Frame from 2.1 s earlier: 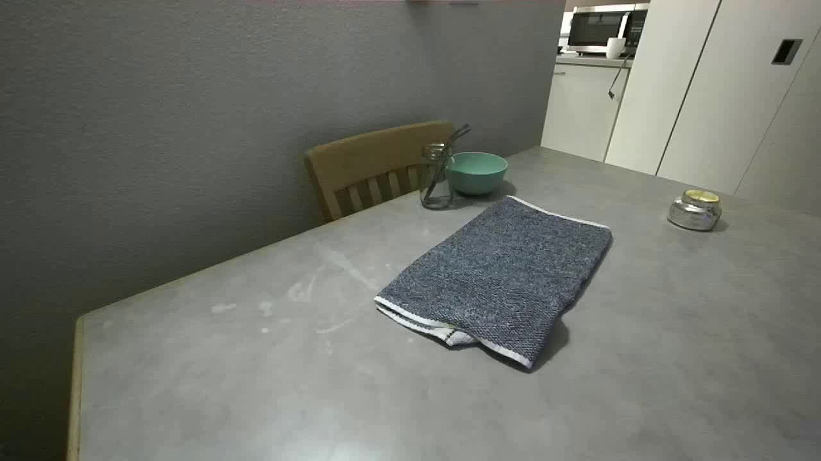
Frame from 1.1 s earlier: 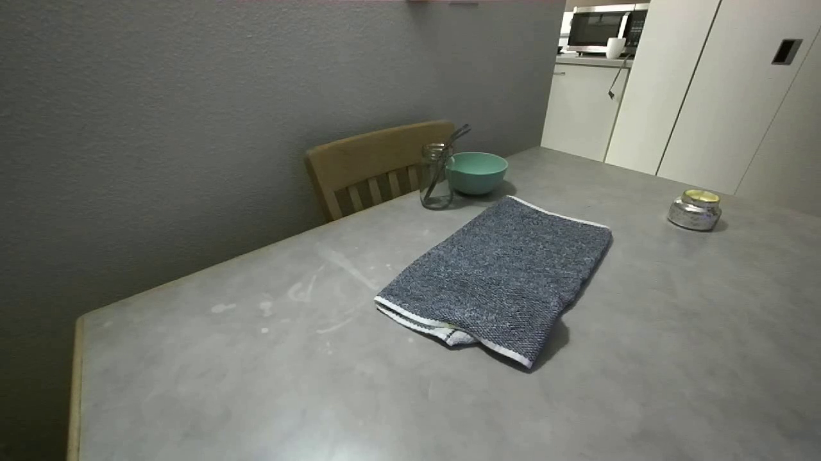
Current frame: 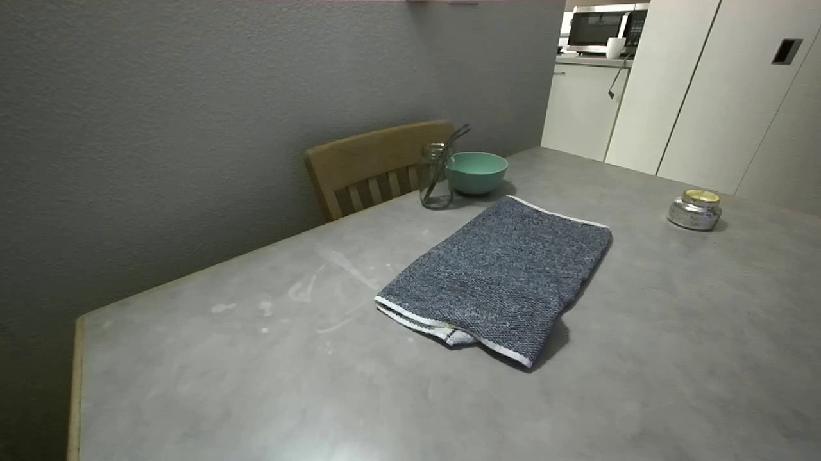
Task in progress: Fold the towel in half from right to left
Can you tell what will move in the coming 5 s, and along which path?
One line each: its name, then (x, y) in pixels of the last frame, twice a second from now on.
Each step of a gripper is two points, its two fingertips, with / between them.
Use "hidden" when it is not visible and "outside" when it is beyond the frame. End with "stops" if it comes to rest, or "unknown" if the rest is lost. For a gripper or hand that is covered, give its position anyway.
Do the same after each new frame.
gripper: outside (816, 53)/(766, 43) (810, 54)/(761, 52) (752, 93)/(703, 100) (739, 109)/(695, 115) (731, 113)/(687, 119) (709, 138)/(664, 143) (703, 135)/(661, 141) (686, 136)/(650, 143) (662, 144)/(630, 150) (662, 144)/(630, 150)

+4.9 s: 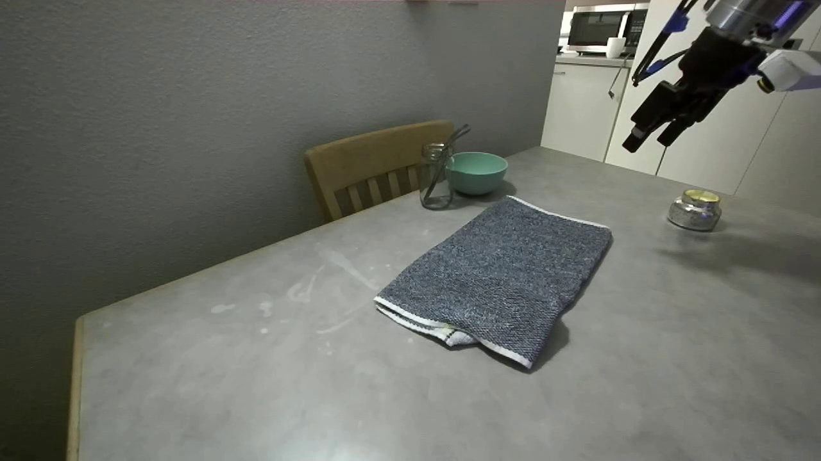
gripper: (662, 144)/(630, 150) (648, 129)/(626, 142) (587, 117)/(583, 136) (565, 171)/(574, 192) (563, 188)/(570, 209) (571, 205)/(572, 226) (573, 221)/(568, 240) (574, 220)/(567, 235) (578, 219)/(571, 226) (575, 220)/(570, 226) (565, 224)/(562, 229)

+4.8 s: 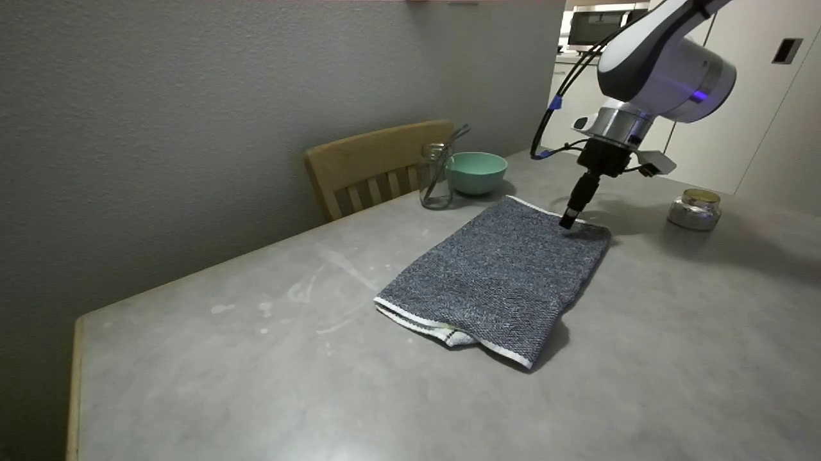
dark blue striped towel: (498, 278) (498, 278) (499, 275) (519, 264) (528, 253) (521, 252) (519, 255) (516, 258) (512, 260) stops
gripper: (568, 223)/(565, 228) (564, 225)/(563, 229) (564, 230)/(563, 230) (579, 209)/(578, 210) (573, 177)/(572, 179) (549, 178)/(549, 180) (541, 188)/(542, 190) (522, 196)/(523, 198) (511, 205)/(511, 206) (505, 209)/(506, 211) (503, 210)/(504, 212)

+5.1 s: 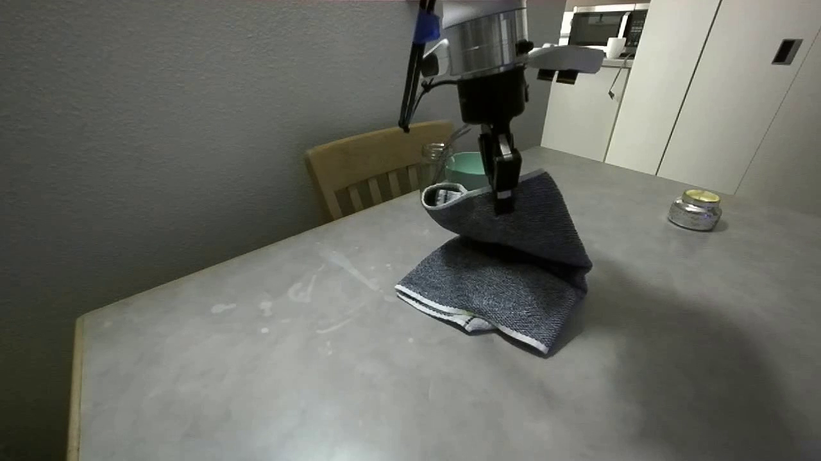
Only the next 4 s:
dark blue striped towel: (508, 261) (505, 265) (505, 265) (502, 275) (491, 294) stops
gripper: (502, 210)/(503, 212) (502, 220)/(503, 222) (502, 220)/(504, 222) (501, 242)/(503, 244) (476, 284)/(478, 286) (457, 284)/(470, 299) (437, 244)/(459, 265) (428, 208)/(447, 229) (434, 191)/(453, 211)

